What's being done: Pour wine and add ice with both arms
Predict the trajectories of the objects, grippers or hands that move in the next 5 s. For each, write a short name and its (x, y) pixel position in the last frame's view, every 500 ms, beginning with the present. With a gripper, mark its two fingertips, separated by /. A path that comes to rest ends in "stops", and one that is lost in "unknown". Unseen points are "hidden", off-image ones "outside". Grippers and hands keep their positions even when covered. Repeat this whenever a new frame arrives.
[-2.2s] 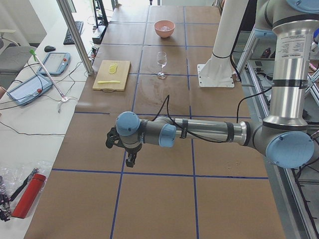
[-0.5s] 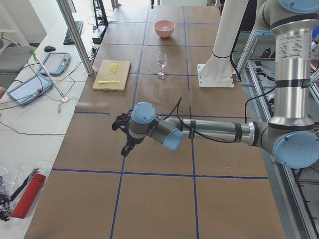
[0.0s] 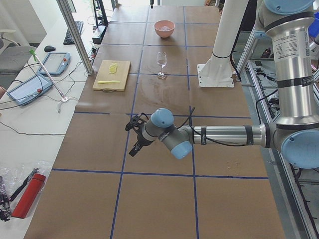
robot's left gripper: (130, 154)/(140, 143) (152, 146)/(159, 135) (162, 139)/(171, 130) (167, 136)/(177, 128) (170, 135)/(179, 127) (166, 131)/(173, 121) (165, 132)/(170, 121) (163, 130)/(168, 121) (162, 129)/(166, 121) (162, 127)/(164, 123) (163, 126)/(165, 123)

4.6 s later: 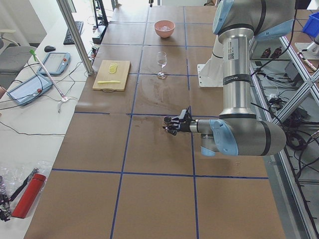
steel jigger: (168, 124) (168, 116) (168, 109) (168, 99) (167, 86) (166, 72) (165, 62) (163, 60) (162, 59) (160, 59) (159, 57)
robot's left gripper: (163, 127)/(165, 123) (163, 125)/(164, 123) (164, 120)/(165, 118) (165, 102)/(166, 100) (163, 83)/(164, 82) (161, 67)/(162, 66) (160, 65)/(162, 63) (160, 63)/(161, 62) (158, 60)/(159, 60) (156, 60)/(158, 60) (155, 58)/(156, 59)

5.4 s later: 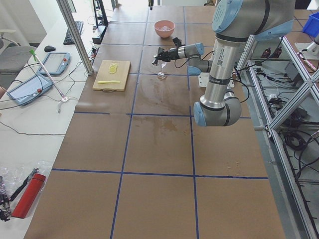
steel jigger: (158, 56) (157, 54) (157, 52) (157, 53) (157, 62) (157, 73) (158, 95) (160, 114) (161, 118) stops
robot's left gripper: (153, 58)/(155, 59) (153, 56)/(154, 58) (153, 55)/(154, 58) (152, 52)/(153, 55) (151, 53)/(152, 55) (152, 71)/(153, 71) (153, 95)/(155, 94) (155, 119)/(156, 118) (157, 122)/(159, 120) (158, 124)/(160, 121) (158, 120)/(159, 118)

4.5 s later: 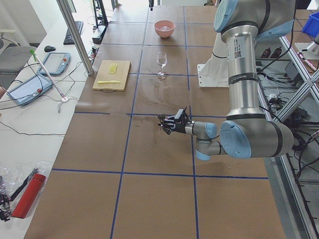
robot's left gripper: (158, 124)/(160, 121) (158, 120)/(159, 118) (158, 120)/(160, 118) (160, 121)/(161, 118) (161, 121)/(162, 118) (161, 121)/(162, 118) (160, 123)/(164, 118) (161, 126)/(167, 116) (161, 126)/(167, 117) (164, 129)/(171, 120) (169, 136)/(177, 128)

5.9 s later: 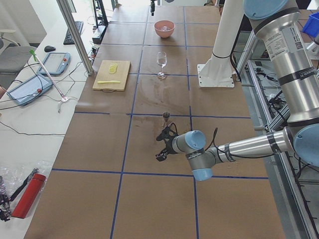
clear ice cube: (163, 28) (163, 28) (163, 28) (163, 28) (163, 28) (163, 27) (162, 26) (162, 25) (159, 33) (158, 43) (160, 53)
robot's left gripper: (159, 156)/(167, 145) (145, 151)/(153, 137) (147, 151)/(153, 136) (148, 149)/(153, 133) (146, 149)/(151, 133) stops
robot's right gripper: (152, 16)/(151, 13) (156, 24)/(157, 20) (163, 26)/(164, 23) (162, 31)/(165, 27) (162, 31)/(165, 27) (162, 31)/(164, 28) (163, 30)/(164, 28) (162, 26)/(163, 25) (154, 31)/(155, 30) (158, 45)/(159, 45) (159, 50)/(161, 49)

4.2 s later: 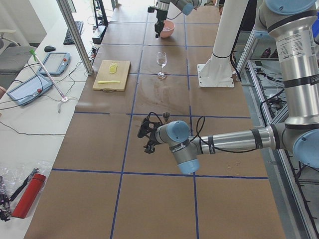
clear ice cube: (157, 37) (159, 47) (161, 58) (161, 62) stops
robot's left gripper: (145, 147)/(151, 131) (145, 147)/(151, 131) (145, 147)/(151, 131) (143, 149)/(149, 134) (140, 162)/(147, 147) (145, 168)/(153, 153) (151, 164)/(157, 149) (134, 169)/(142, 152) (139, 181)/(146, 163) (139, 183)/(148, 166) (141, 180)/(151, 164)
robot's right gripper: (156, 38)/(157, 37) (159, 48)/(160, 48) (159, 50)/(162, 49) (156, 46)/(160, 45) (149, 31)/(153, 28) (144, 17)/(146, 12) (146, 5)/(145, 0) stops

